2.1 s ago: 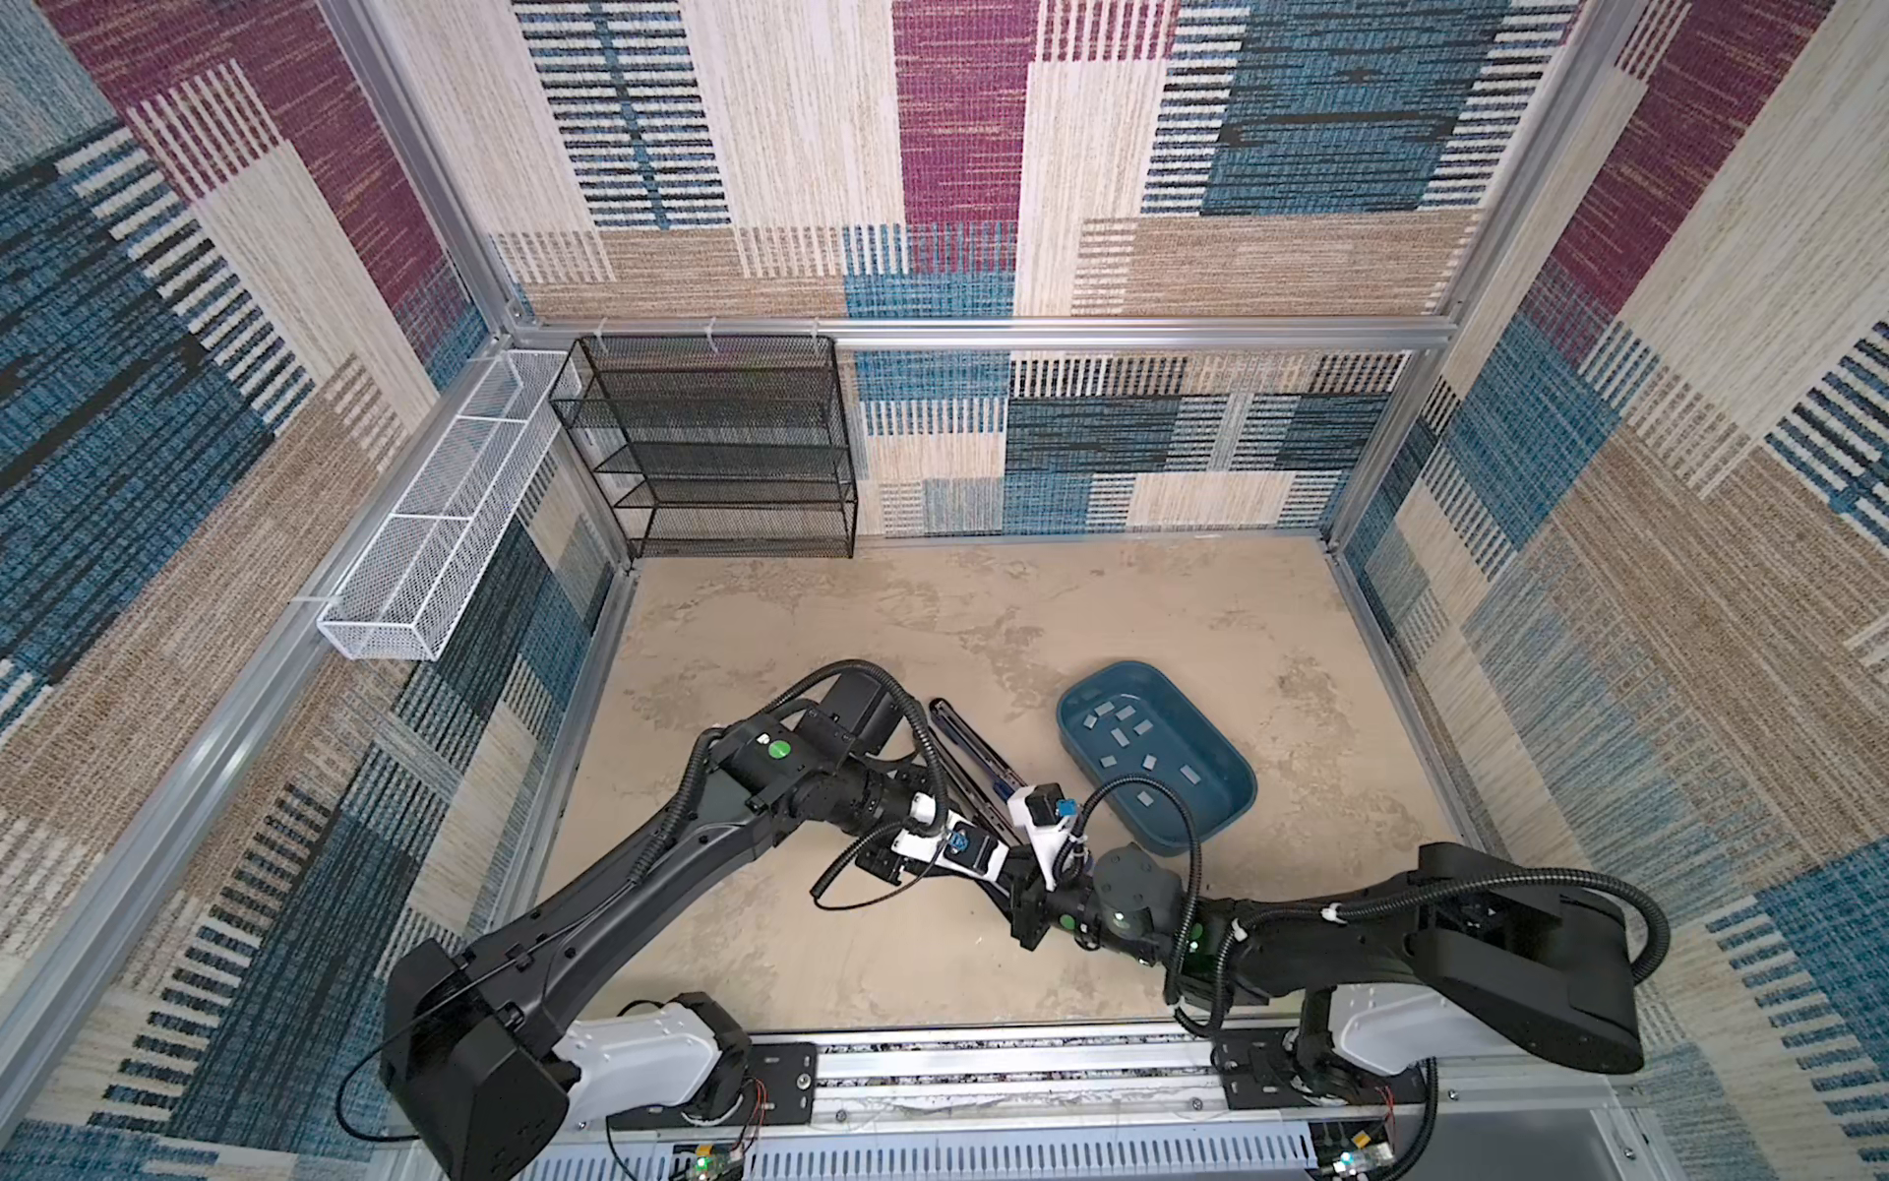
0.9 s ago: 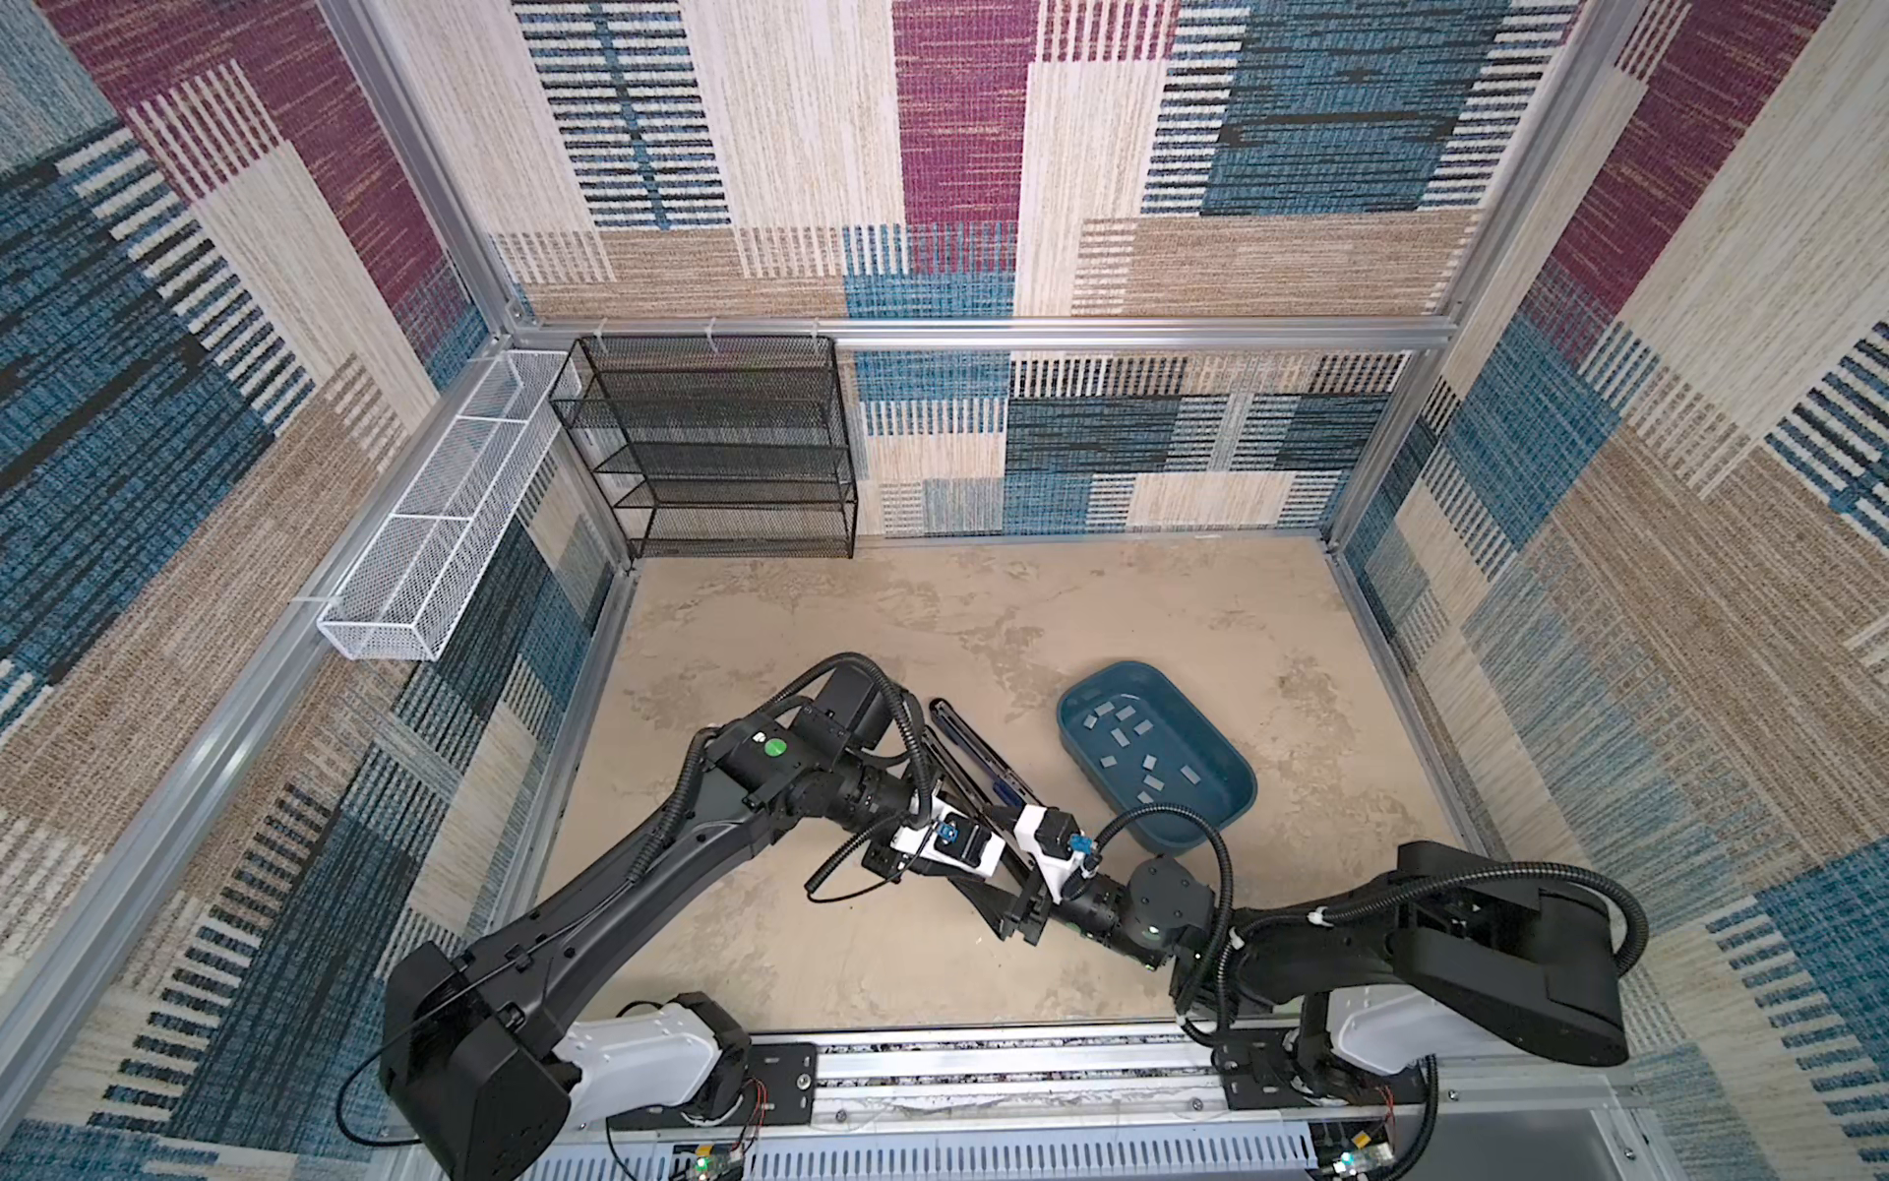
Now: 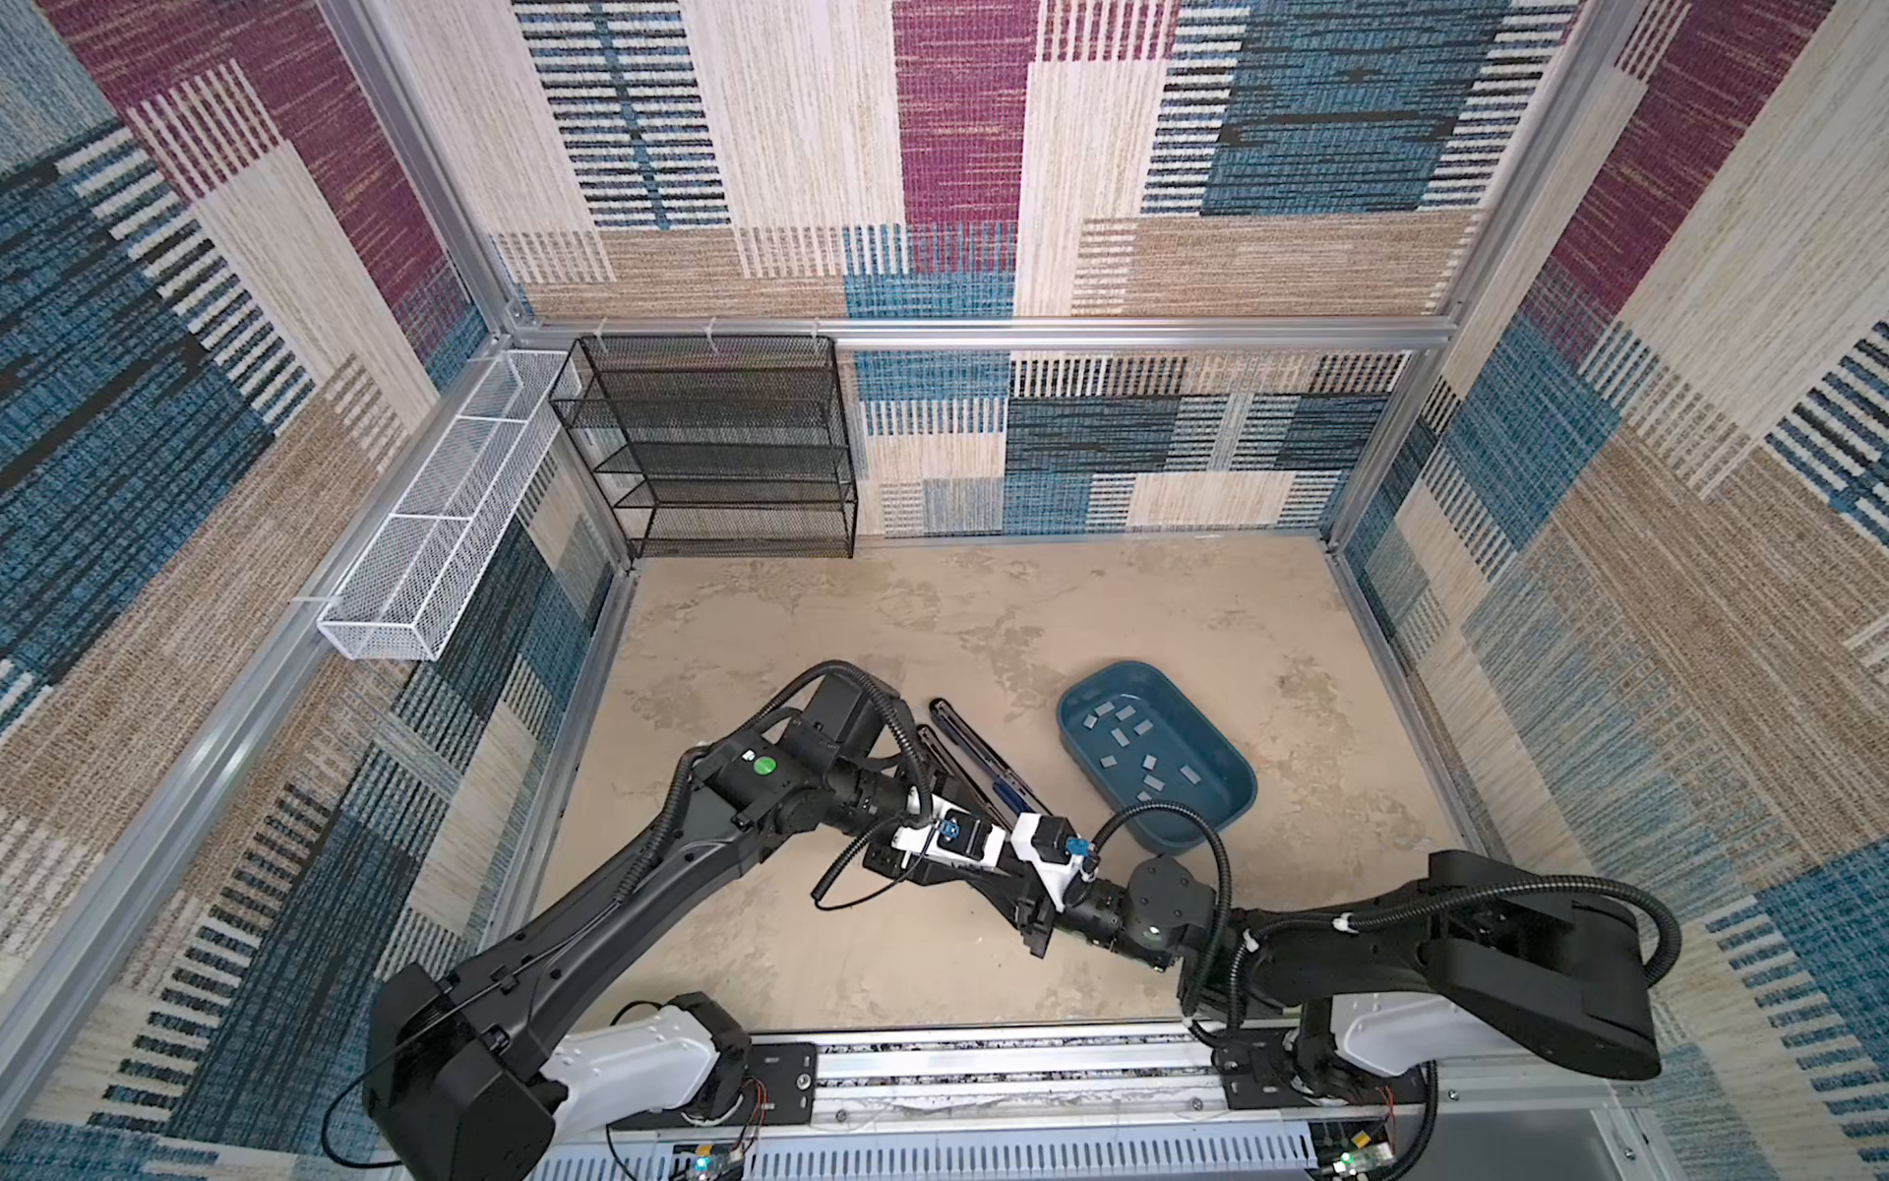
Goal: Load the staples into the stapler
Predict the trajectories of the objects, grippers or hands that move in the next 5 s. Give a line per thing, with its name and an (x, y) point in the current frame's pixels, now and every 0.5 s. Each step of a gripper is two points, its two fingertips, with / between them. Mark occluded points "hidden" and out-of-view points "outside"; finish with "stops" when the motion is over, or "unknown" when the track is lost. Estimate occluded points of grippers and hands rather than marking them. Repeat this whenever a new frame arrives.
robot's left gripper: (995, 825)/(978, 877) (962, 774)/(953, 832) (956, 762)/(950, 820) (958, 763)/(951, 821) (919, 617)/(950, 671) (839, 767)/(886, 787) (802, 772)/(879, 789) stops
robot's right gripper: (961, 867)/(969, 849) (984, 881)/(995, 868) (955, 905)/(968, 893) (933, 906)/(959, 884) (938, 900)/(995, 860) (960, 809)/(1025, 789) (1042, 716)/(1102, 707) (1108, 701)/(1135, 705) (1145, 763)/(1161, 767) (1140, 812)/(1152, 816) (1109, 776)/(1136, 784)

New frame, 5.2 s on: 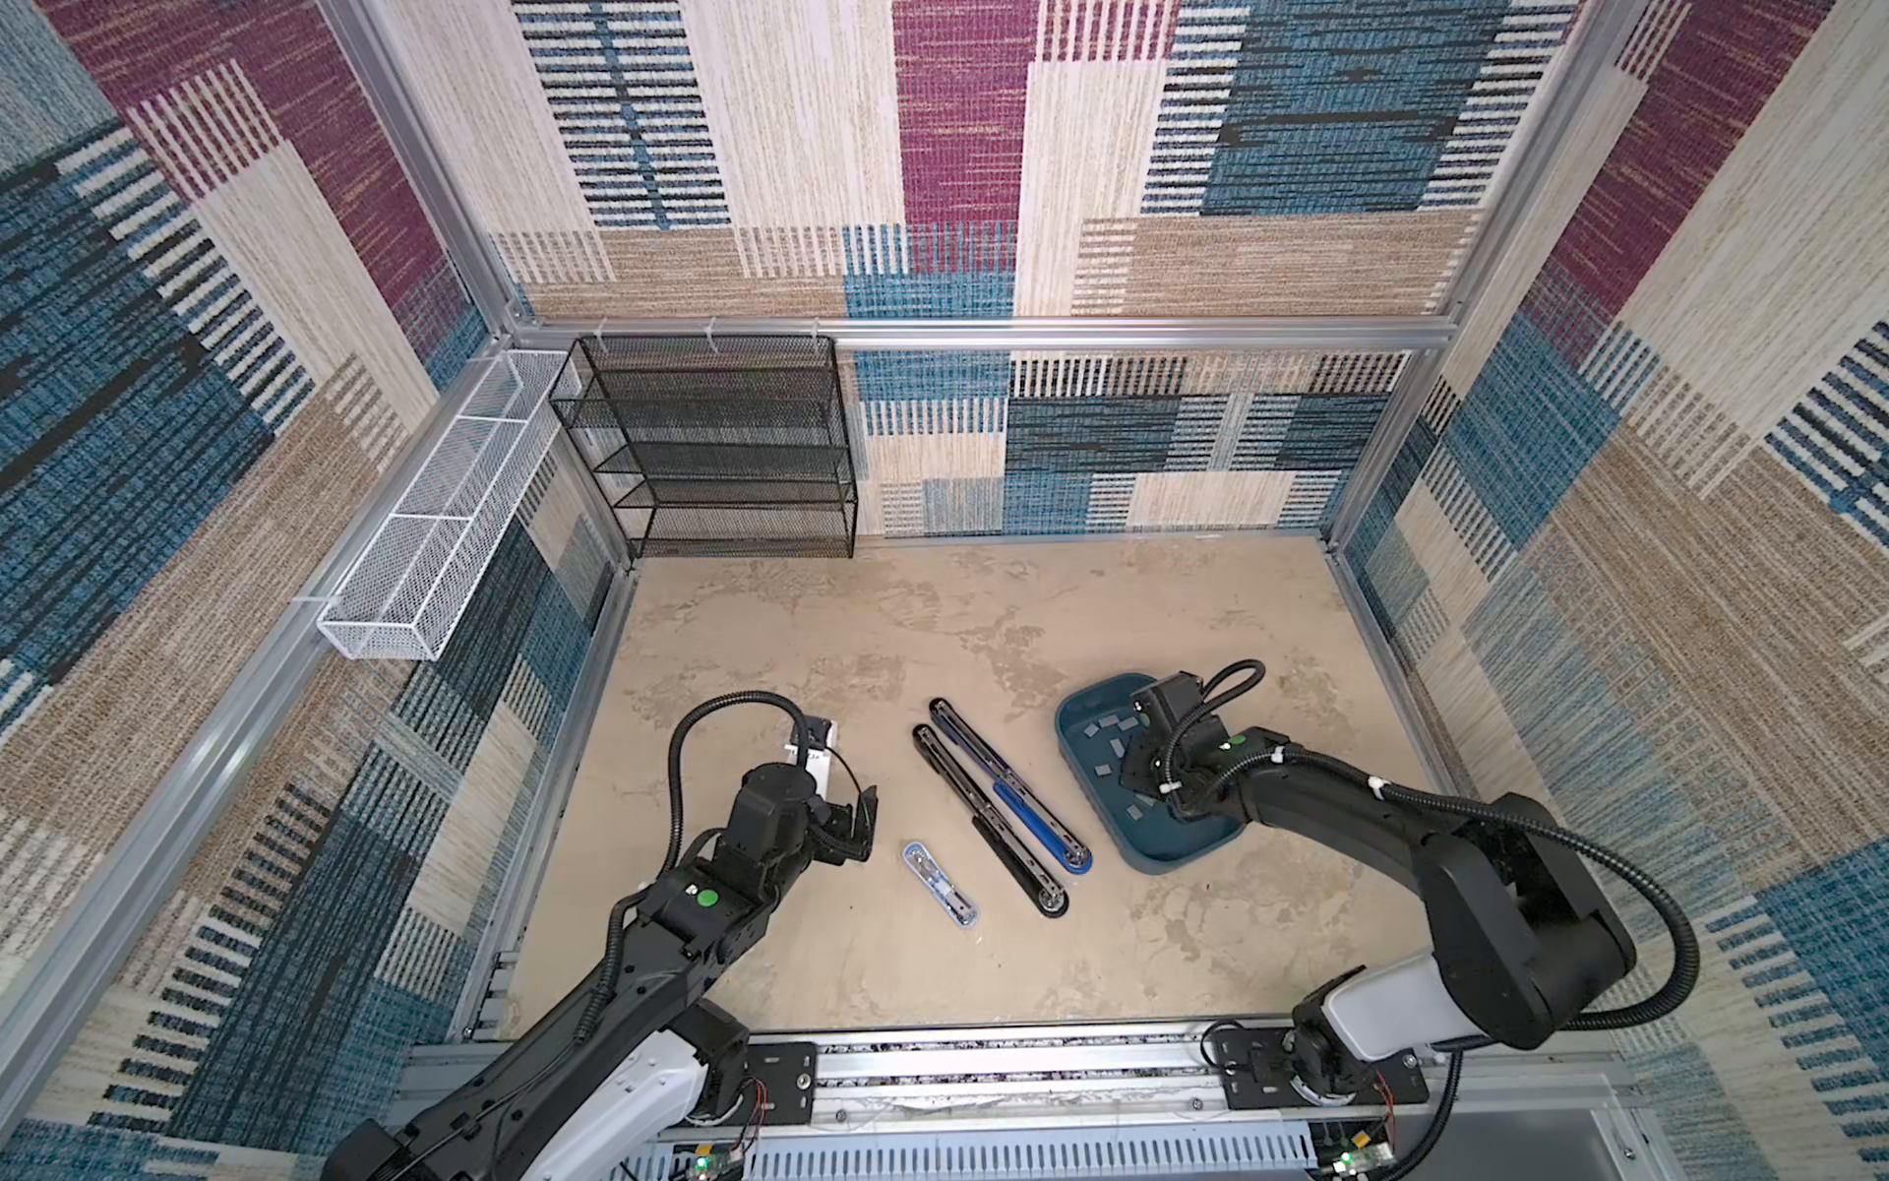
robot's right gripper: (1125, 765)/(1155, 774) (1122, 728)/(1150, 734) (1109, 731)/(1137, 731) (1102, 734)/(1128, 733) (1102, 737)/(1115, 736) (1108, 741)/(1117, 741) (1108, 746)/(1127, 745) (1107, 742)/(1118, 742) (1110, 742)/(1118, 742) (1095, 721)/(1103, 720) (1005, 801)/(1013, 797)

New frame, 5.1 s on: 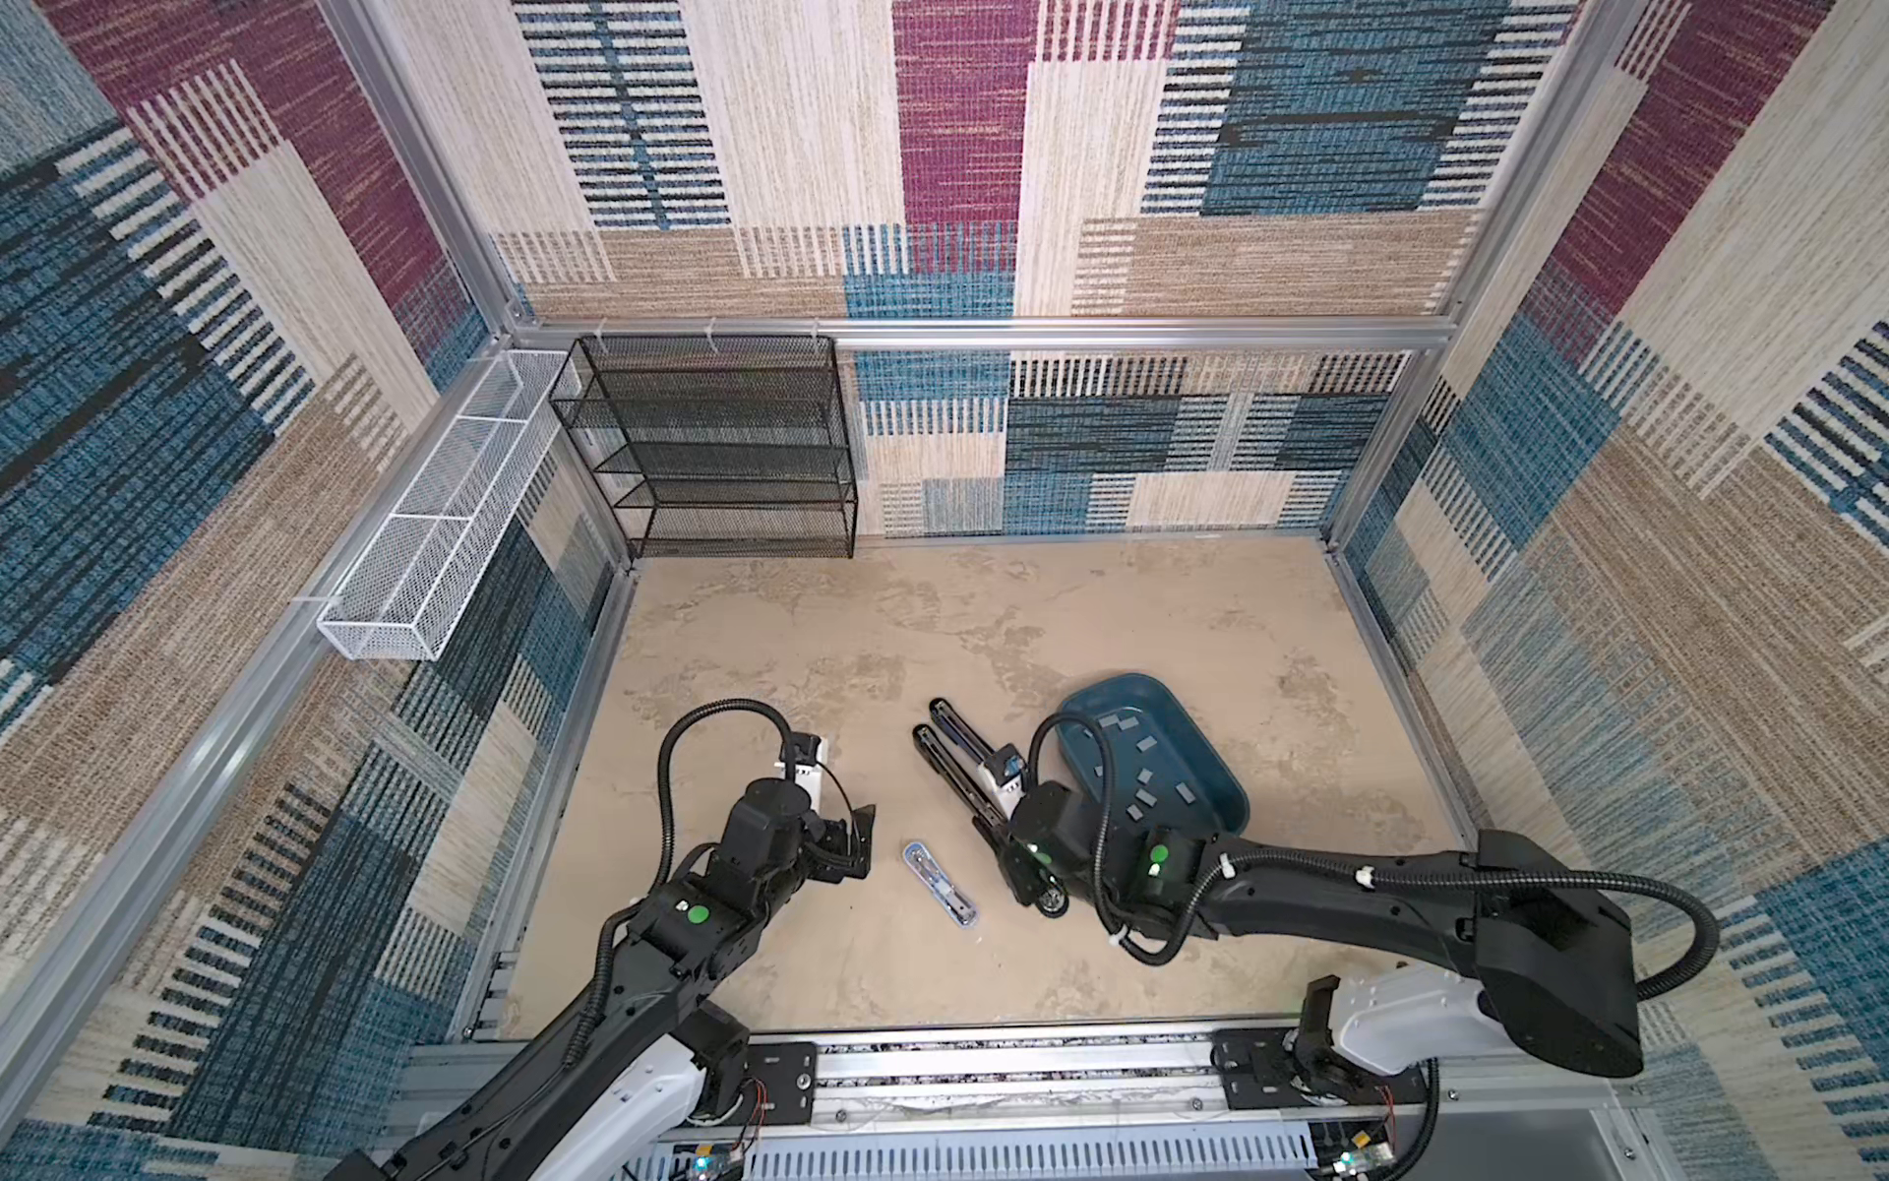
robot's right gripper: (995, 830)/(1002, 825) (953, 871)/(960, 866) (944, 879)/(951, 873) (950, 891)/(957, 885) (946, 891)/(953, 885) (943, 890)/(949, 884) (940, 890)/(946, 884) (941, 889)/(948, 883) (949, 887)/(956, 881) (953, 887)/(960, 882) (956, 893)/(975, 880)

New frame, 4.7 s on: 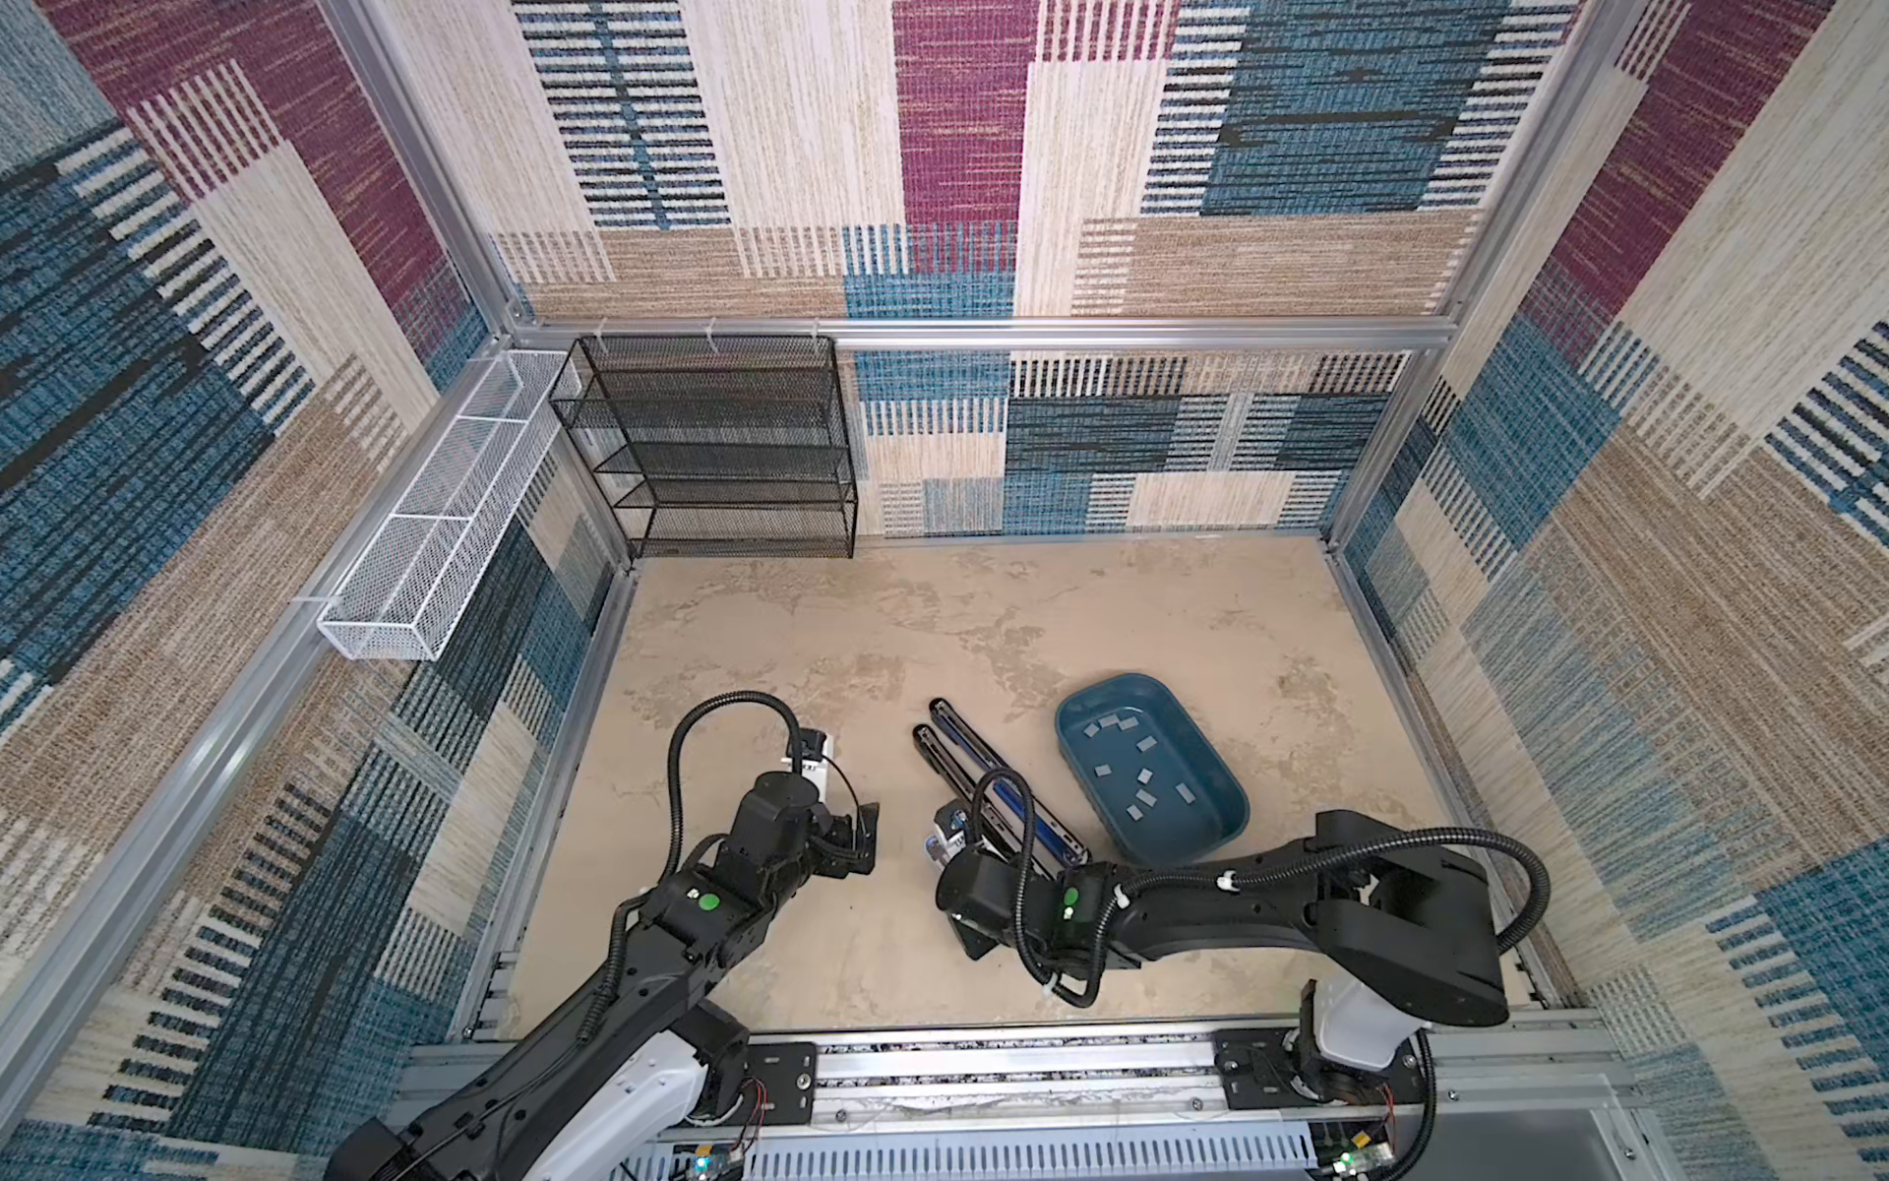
robot's left gripper: (799, 797)/(875, 808) (799, 796)/(875, 807) (799, 795)/(876, 807) (799, 795)/(876, 807) (796, 794)/(874, 803) (904, 686)/(976, 664) (946, 691)/(1022, 676) (922, 692)/(1001, 682) (823, 765)/(902, 763) (752, 795)/(834, 784) (748, 799)/(828, 786)
robot's right gripper: (957, 890)/(965, 884) (957, 889)/(978, 874) (959, 883)/(973, 873) (974, 885)/(986, 878) (1008, 789)/(1033, 782) (1147, 735)/(1174, 739) (1141, 731)/(1163, 736) stops

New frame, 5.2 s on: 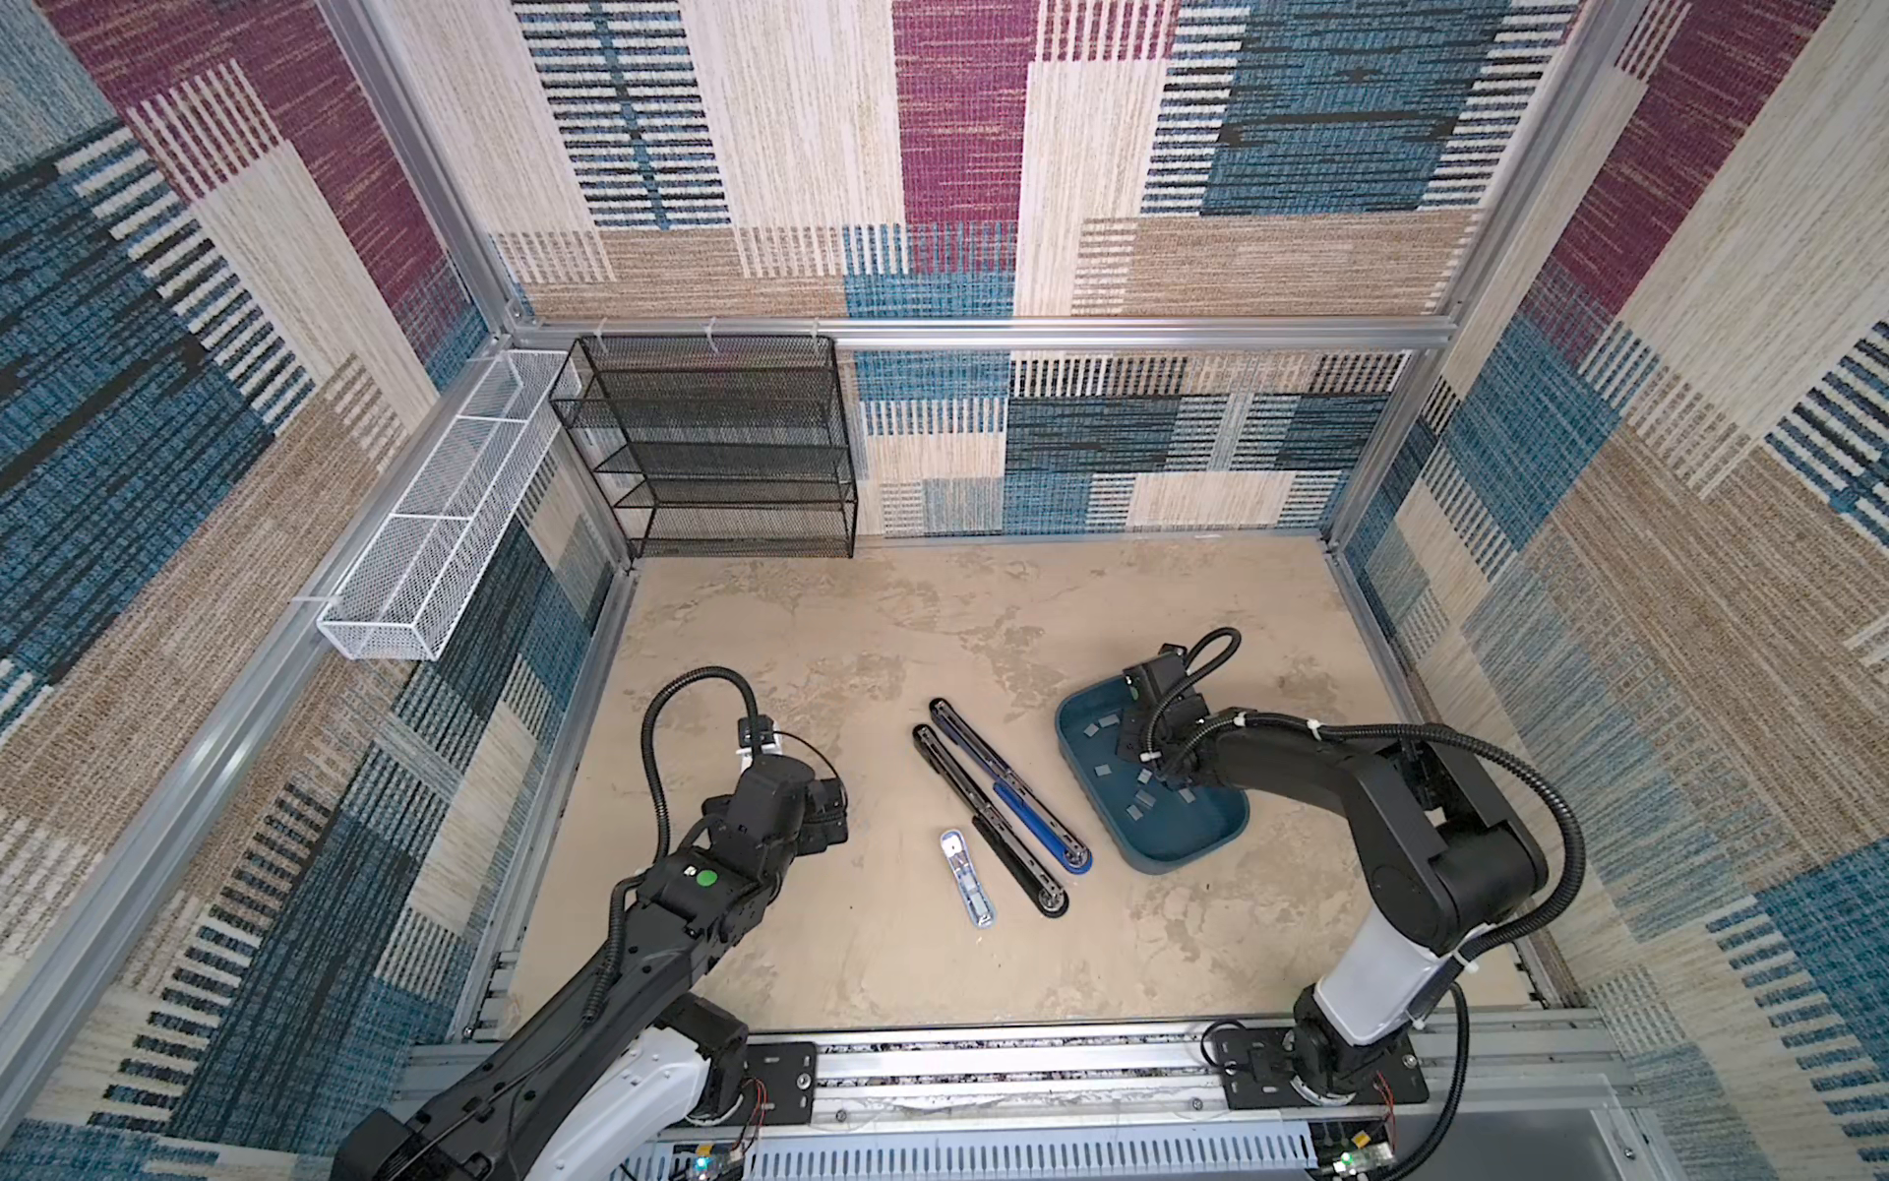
robot's left gripper: (748, 800)/(829, 787) (758, 799)/(838, 790) (803, 793)/(878, 796) (817, 791)/(890, 800) (825, 793)/(897, 804) (847, 795)/(913, 814) stops
robot's right gripper: (1138, 735)/(1148, 737) (1143, 744)/(1151, 745) (1131, 728)/(1140, 728) (1073, 795)/(1083, 791) (1049, 827)/(1058, 822) (1041, 855)/(1048, 850) (1044, 859)/(1051, 855) (1033, 857)/(1040, 852) stops

